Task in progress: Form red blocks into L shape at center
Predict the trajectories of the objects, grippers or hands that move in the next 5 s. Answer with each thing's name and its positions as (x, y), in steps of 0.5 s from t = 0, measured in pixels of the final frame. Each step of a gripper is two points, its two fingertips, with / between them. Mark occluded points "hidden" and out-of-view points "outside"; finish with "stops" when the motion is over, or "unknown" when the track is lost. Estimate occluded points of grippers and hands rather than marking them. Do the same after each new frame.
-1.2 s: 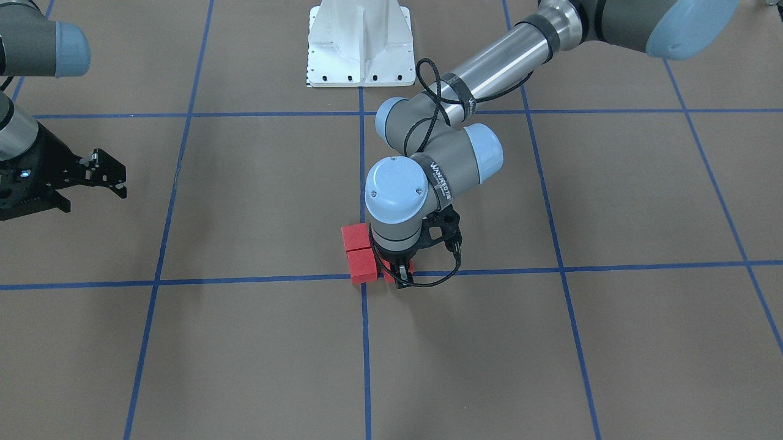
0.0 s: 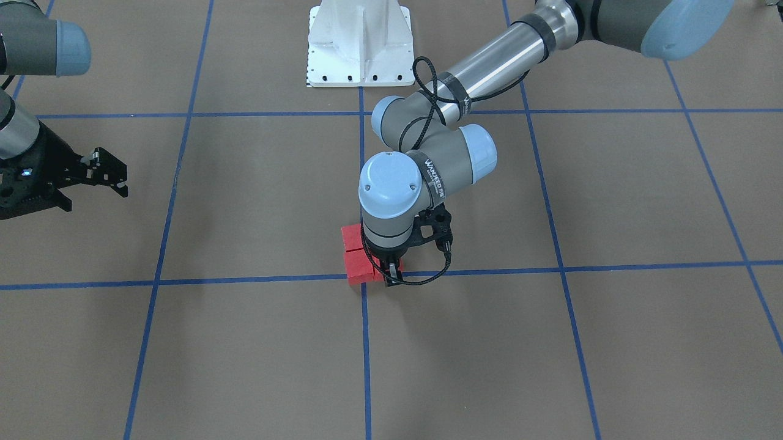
robot's left gripper: (384, 254)/(388, 278) (382, 251)/(386, 275) (382, 250)/(386, 275) (382, 250)/(387, 274) (380, 250)/(385, 274) (377, 241)/(385, 281) (377, 240)/(385, 281) (382, 236)/(391, 278) (393, 219)/(400, 262) (431, 221)/(426, 265) (513, 230)/(485, 266)
robot's right gripper: (126, 194)/(74, 207) (126, 193)/(74, 206) (126, 193)/(75, 206) (127, 192)/(75, 205) (127, 192)/(75, 205) (127, 191)/(75, 205) (127, 192)/(75, 205) (128, 191)/(76, 204) (130, 190)/(78, 204) (130, 189)/(78, 204) (95, 197)/(40, 209)

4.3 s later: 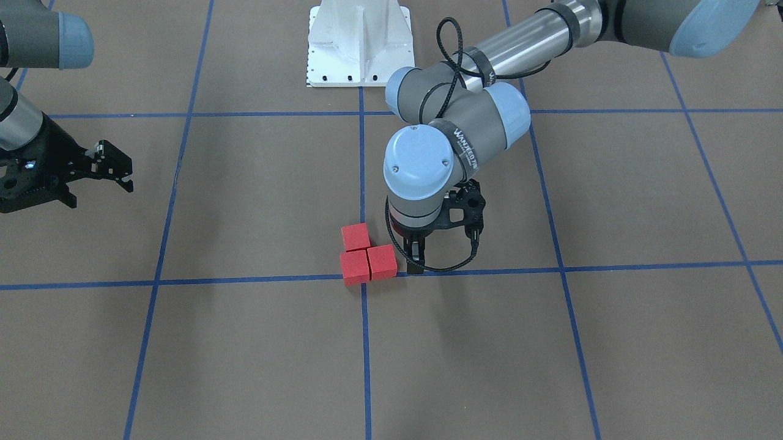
robot's left gripper: (411, 218)/(413, 262) (477, 227)/(458, 269) (587, 229)/(546, 252) (748, 218)/(691, 221) outside outside outside stops
robot's right gripper: (131, 189)/(79, 204) (116, 193)/(62, 207) (77, 204)/(20, 214) (43, 214)/outside outside outside outside outside outside outside outside

